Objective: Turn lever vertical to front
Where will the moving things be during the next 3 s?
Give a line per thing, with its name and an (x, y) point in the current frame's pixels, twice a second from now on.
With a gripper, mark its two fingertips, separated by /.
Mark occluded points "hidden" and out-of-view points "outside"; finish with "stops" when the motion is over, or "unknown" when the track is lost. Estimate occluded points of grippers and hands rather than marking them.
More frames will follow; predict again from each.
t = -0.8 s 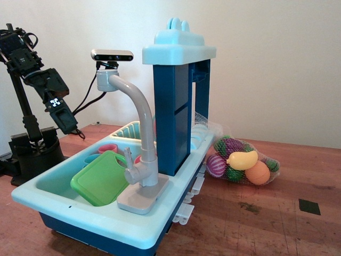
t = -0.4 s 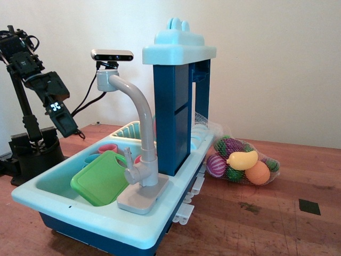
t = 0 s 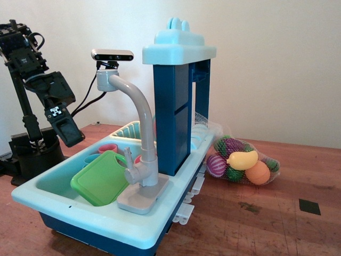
gray faucet lever: (130, 164) (130, 164) (130, 164) (130, 164) (128, 167) (126, 169) (125, 171)
black robot gripper: (74, 145)/(82, 138) (96, 151)/(102, 144) (111, 158)/(118, 150) (126, 164)/(133, 155) (104, 167)/(112, 158) (74, 168)/(82, 161) (55, 169)/(64, 162)

